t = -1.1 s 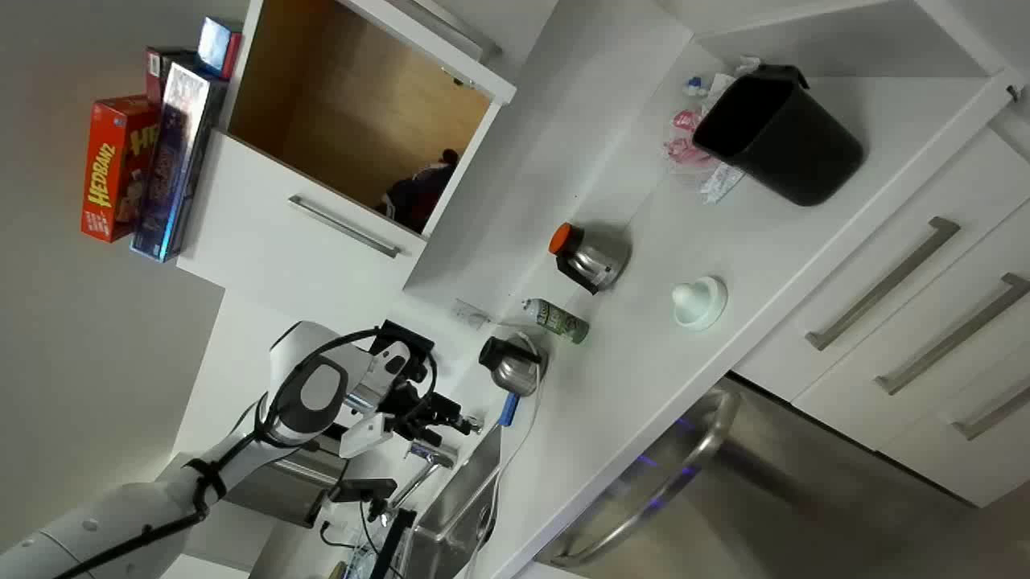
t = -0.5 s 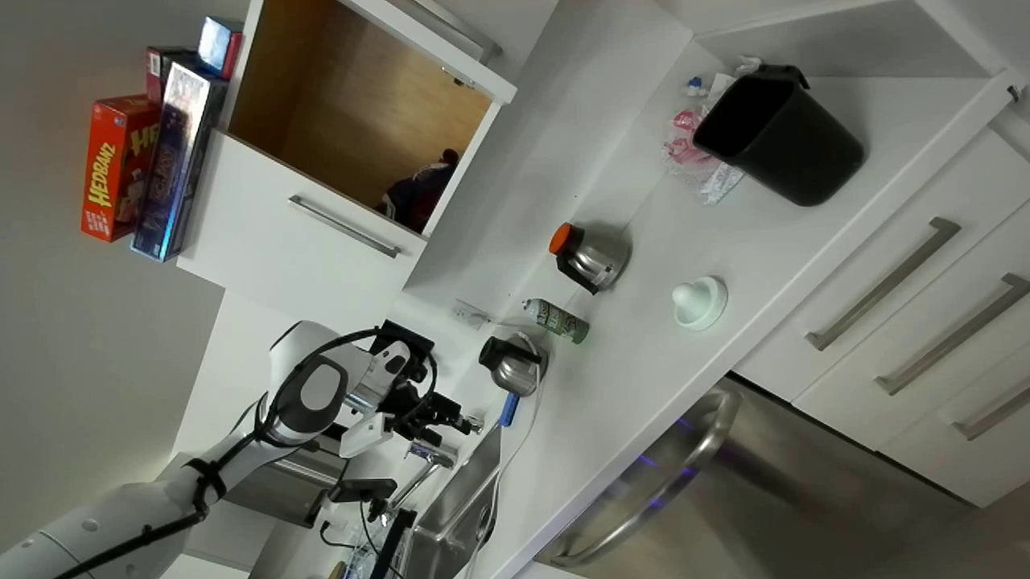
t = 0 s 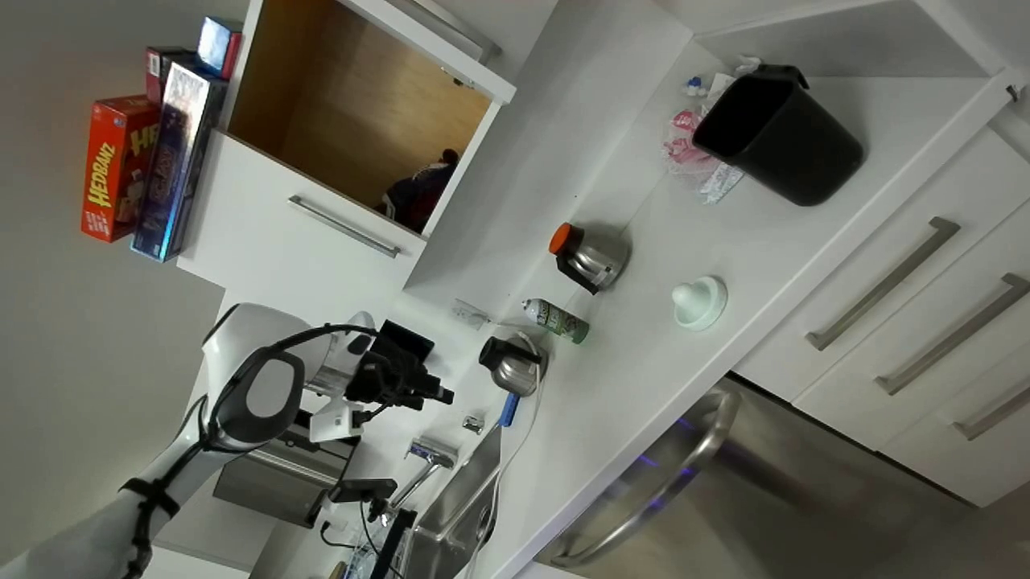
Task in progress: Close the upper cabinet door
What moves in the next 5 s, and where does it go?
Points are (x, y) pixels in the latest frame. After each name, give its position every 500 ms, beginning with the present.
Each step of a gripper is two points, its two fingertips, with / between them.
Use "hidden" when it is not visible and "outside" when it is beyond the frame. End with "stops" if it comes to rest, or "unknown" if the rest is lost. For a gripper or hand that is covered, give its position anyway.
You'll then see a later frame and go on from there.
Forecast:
gripper: (450, 397)/(422, 404) (407, 361)/(378, 363) (399, 331)/(371, 330) (374, 268)/(342, 262) (337, 143)/(290, 138) (364, 6)/(290, 9) outside outside outside outside outside

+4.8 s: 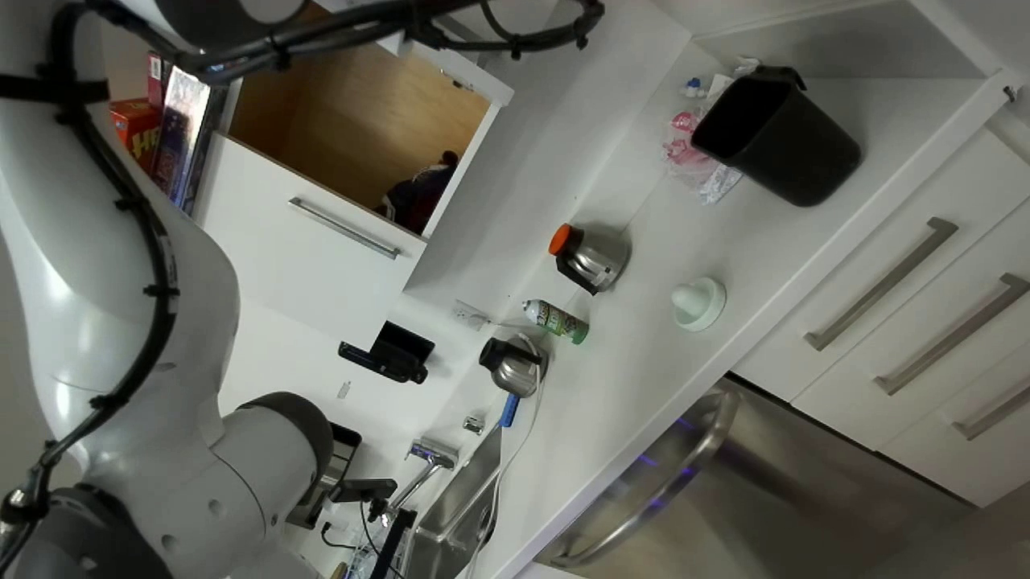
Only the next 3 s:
white cabinet door with sign: (383, 23) (383, 23) (376, 26) (349, 44) (333, 70) (341, 87) (350, 105)
gripper: outside outside (490, 60)/(490, 60) (475, 98)/(474, 98) (451, 141)/(451, 141) (438, 179)/(437, 179) (448, 205)/(447, 205)

